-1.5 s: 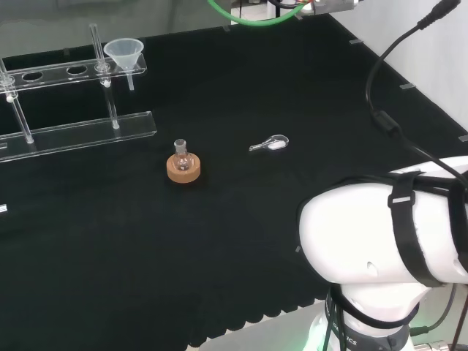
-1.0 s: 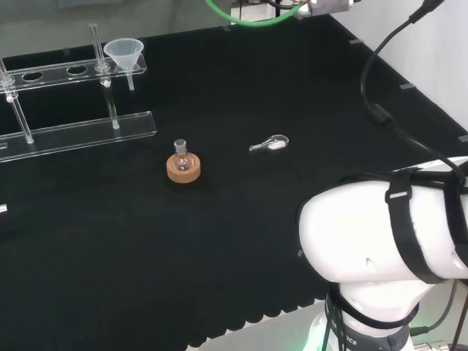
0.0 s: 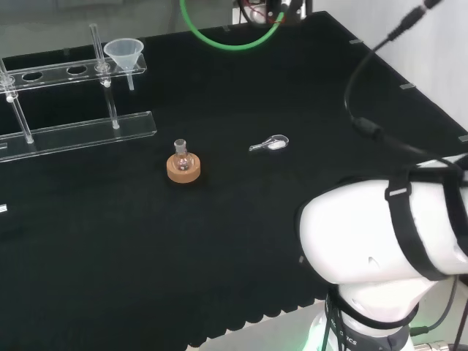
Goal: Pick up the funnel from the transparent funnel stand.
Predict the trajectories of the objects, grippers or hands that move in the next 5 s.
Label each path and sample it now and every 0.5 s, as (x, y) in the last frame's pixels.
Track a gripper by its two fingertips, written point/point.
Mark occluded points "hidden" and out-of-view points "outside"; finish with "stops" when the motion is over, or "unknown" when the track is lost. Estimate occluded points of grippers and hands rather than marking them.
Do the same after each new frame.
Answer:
robot gripper: outside outside outside outside (107, 15)/(134, 3) (104, 30)/(130, 15) (102, 40)/(128, 23) (101, 49)/(127, 30) (104, 51)/(131, 30) (107, 51)/(135, 31) (91, 54)/(120, 32)

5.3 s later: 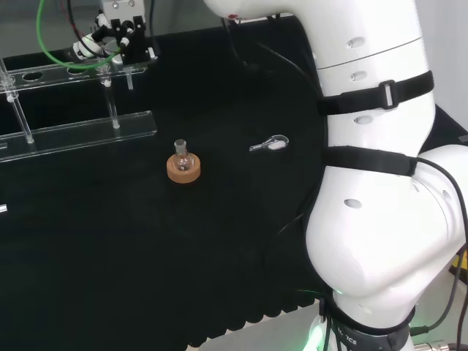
translucent plastic funnel: (124, 56) (125, 55) (126, 55) (126, 55) (126, 55) (126, 55) (126, 55) (127, 63) (130, 69) (130, 69) (131, 52)
robot gripper: (72, 55)/(101, 31) (93, 51)/(121, 30) (110, 47)/(136, 29) (104, 41)/(131, 22) (99, 47)/(125, 27) (100, 53)/(124, 34) (92, 59)/(120, 38) (91, 68)/(121, 45) (95, 71)/(126, 48) (100, 67)/(132, 52) (98, 48)/(134, 37)

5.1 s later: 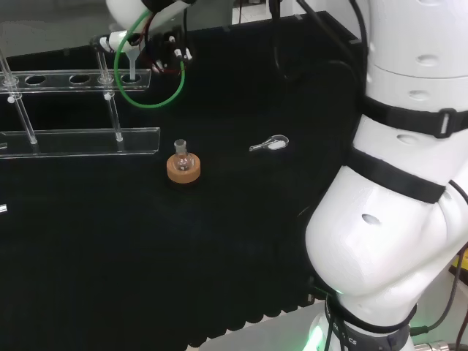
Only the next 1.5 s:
translucent plastic funnel: (132, 48) (154, 25) (175, 2) (240, 18)
robot gripper: (97, 43)/(135, 34) (125, 22)/(161, 17) (152, 0)/(186, 0) (202, 15)/(247, 5)

